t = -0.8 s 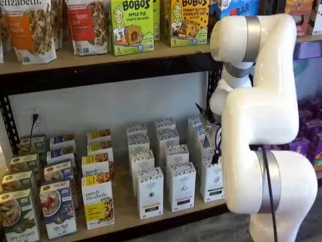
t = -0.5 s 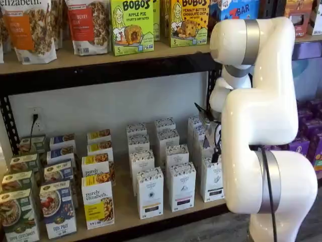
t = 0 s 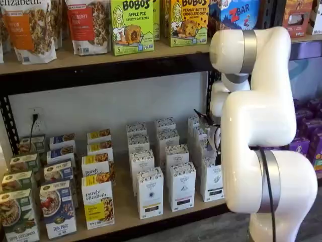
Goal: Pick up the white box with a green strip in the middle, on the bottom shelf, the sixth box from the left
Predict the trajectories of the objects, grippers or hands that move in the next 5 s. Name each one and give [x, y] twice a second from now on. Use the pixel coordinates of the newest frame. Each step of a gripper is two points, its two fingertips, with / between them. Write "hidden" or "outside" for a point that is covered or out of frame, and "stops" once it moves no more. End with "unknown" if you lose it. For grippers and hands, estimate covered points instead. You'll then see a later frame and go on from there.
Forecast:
white box with green strip: [214, 178] [214, 178] [214, 178] [214, 178] [214, 178] [214, 179] [214, 180] [212, 180] [211, 179] [212, 173] [212, 169]
robot gripper: [208, 151]/[231, 148] [208, 155]/[231, 152] [206, 160]/[230, 157] [205, 163]/[228, 160] [205, 164]/[226, 161] [205, 165]/[226, 162] [205, 165]/[226, 163] [204, 165]/[225, 163] [204, 163]/[225, 161] [204, 156]/[226, 154] [204, 152]/[227, 149]

